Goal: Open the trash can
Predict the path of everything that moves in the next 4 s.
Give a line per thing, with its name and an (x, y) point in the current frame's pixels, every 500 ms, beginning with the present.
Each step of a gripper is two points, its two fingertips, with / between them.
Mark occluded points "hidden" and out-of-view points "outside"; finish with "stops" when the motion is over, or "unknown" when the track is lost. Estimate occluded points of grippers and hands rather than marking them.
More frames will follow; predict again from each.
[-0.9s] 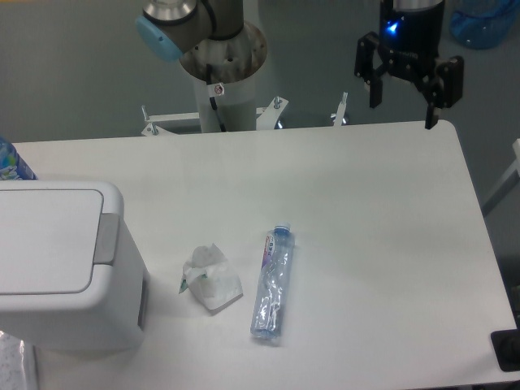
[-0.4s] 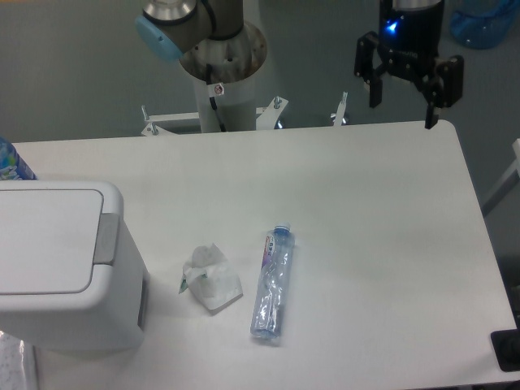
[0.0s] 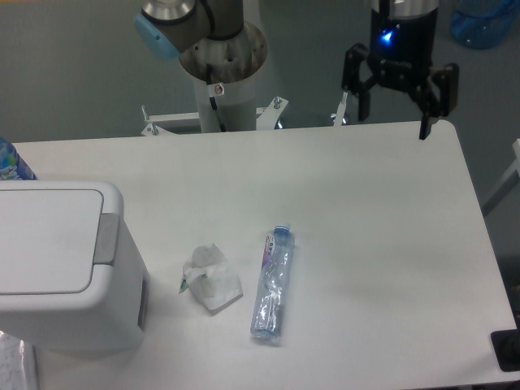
gripper: (421, 136)/(363, 121) (379, 171)/(316, 160) (300, 215)/(234, 210) (259, 238)/(190, 233) (205, 261)/(139, 250) (172, 268)/(108, 253) stops

